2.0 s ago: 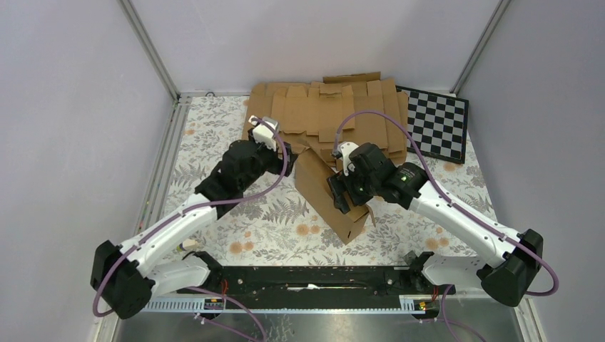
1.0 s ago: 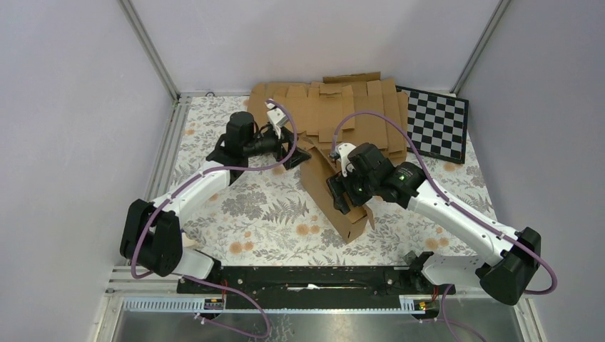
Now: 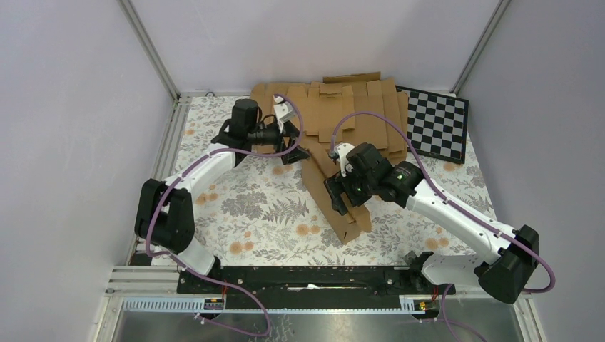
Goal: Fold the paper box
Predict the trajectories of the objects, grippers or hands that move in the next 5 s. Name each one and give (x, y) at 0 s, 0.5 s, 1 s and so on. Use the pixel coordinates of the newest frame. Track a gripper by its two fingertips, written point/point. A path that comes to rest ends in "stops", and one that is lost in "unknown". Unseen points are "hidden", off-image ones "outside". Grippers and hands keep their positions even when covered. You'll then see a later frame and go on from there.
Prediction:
robot's left gripper: (303, 134)/(311, 154) (302, 130)/(309, 150) (306, 126)/(312, 146) (315, 137)/(317, 144) (316, 139)/(316, 139) (316, 135)/(316, 135) (315, 139)/(315, 139) (308, 150)/(311, 152) (307, 151)/(307, 151) stops
robot's right gripper: (333, 207)/(354, 192) (333, 206)/(353, 192) (333, 206)/(353, 192) (332, 207)/(352, 193) (332, 206)/(351, 192) (332, 206)/(350, 193) (331, 207)/(352, 191) (331, 206)/(352, 192) (330, 207)/(352, 192) (341, 198)/(366, 185) (367, 207)/(390, 202)

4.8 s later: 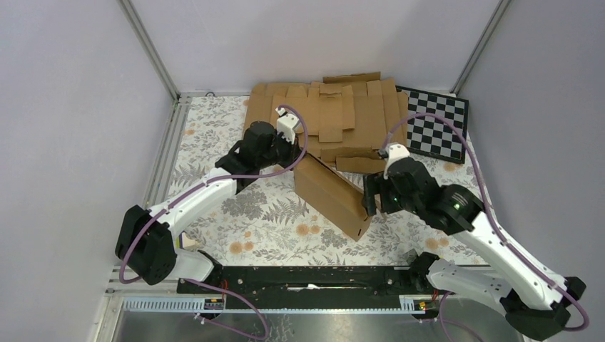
robot's right gripper: (362, 201)/(387, 194) (367, 212)/(380, 210) (374, 209)/(374, 209) (376, 207)/(376, 207) (377, 206)/(377, 206) (369, 207)/(382, 211) (373, 207)/(381, 208) (378, 205)/(378, 205) (374, 206)/(376, 207) stops

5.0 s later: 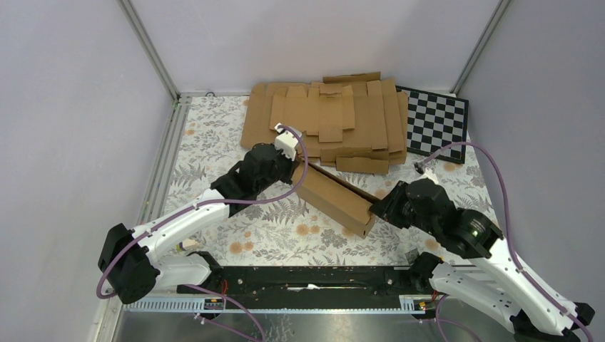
robot's left gripper: (299, 161)/(299, 161) (300, 162)/(300, 162) (301, 161)/(301, 161) (302, 161)/(302, 161) (303, 160)/(304, 160) (304, 160)/(304, 160) (299, 161)/(308, 166) (290, 157)/(304, 164) (323, 149)/(325, 151) (320, 166)/(322, 167) (319, 172)/(320, 173)
robot's right gripper: (371, 207)/(374, 209) (371, 209)/(373, 210) (370, 210)/(374, 211) (366, 215)/(375, 216) (362, 201)/(391, 194) (352, 198)/(369, 191) (349, 201)/(359, 196) (345, 206)/(363, 198) (343, 207)/(363, 198) (337, 216)/(361, 204) (338, 205)/(362, 191)

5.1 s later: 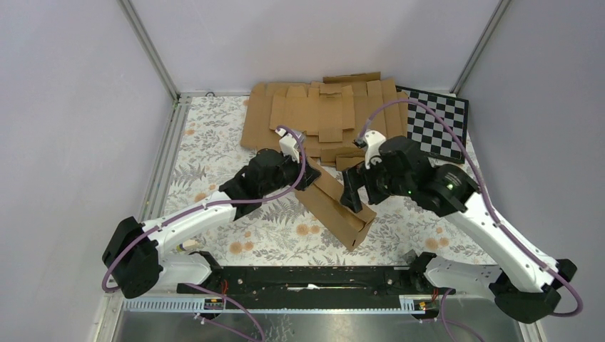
brown cardboard box: (335, 205) (334, 205) (333, 205) (332, 204) (331, 204) (330, 203) (330, 202) (331, 202) (333, 201) (333, 196) (346, 134)
robot's left gripper: (319, 172)/(320, 173) (318, 172)/(319, 173) (317, 173)/(319, 174) (316, 172)/(319, 173) (305, 155)/(305, 155) (305, 162)/(305, 162) (303, 162)/(303, 162) (304, 164)/(304, 164) (273, 157)/(297, 164) (256, 148)/(283, 159) (249, 147)/(276, 160)
robot's right gripper: (341, 201)/(364, 186) (363, 212)/(370, 208) (358, 225)/(359, 224) (358, 216)/(359, 216) (358, 222)/(358, 222) (358, 221)/(358, 221) (358, 212)/(361, 210) (341, 209)/(363, 193) (325, 203)/(348, 190) (327, 197)/(344, 188) (340, 133)/(362, 123)

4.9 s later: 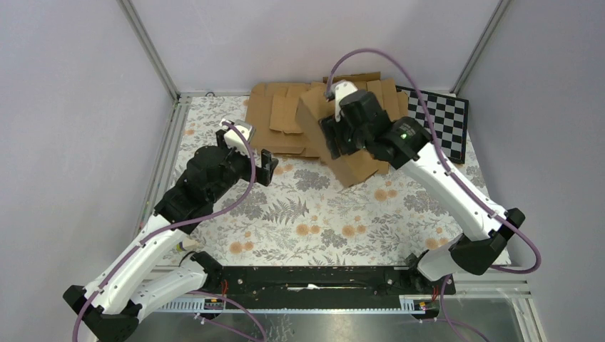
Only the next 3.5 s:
brown cardboard box: (342, 136) (371, 121) (312, 120) (211, 138) (173, 157) (166, 163) stops
robot's left gripper: (249, 147)/(276, 159) (251, 150)/(278, 162) (240, 145)/(269, 155) (213, 128)/(246, 134) (222, 133)/(254, 138) (247, 149)/(276, 150) (245, 183)/(270, 174) (247, 196)/(268, 185)
robot's right gripper: (330, 146)/(350, 135) (390, 118)/(411, 112) (313, 111)/(329, 111) (207, 123)/(223, 130) (276, 125)/(291, 135) (328, 136)/(350, 137) (363, 178)/(388, 180) (374, 188)/(398, 191)

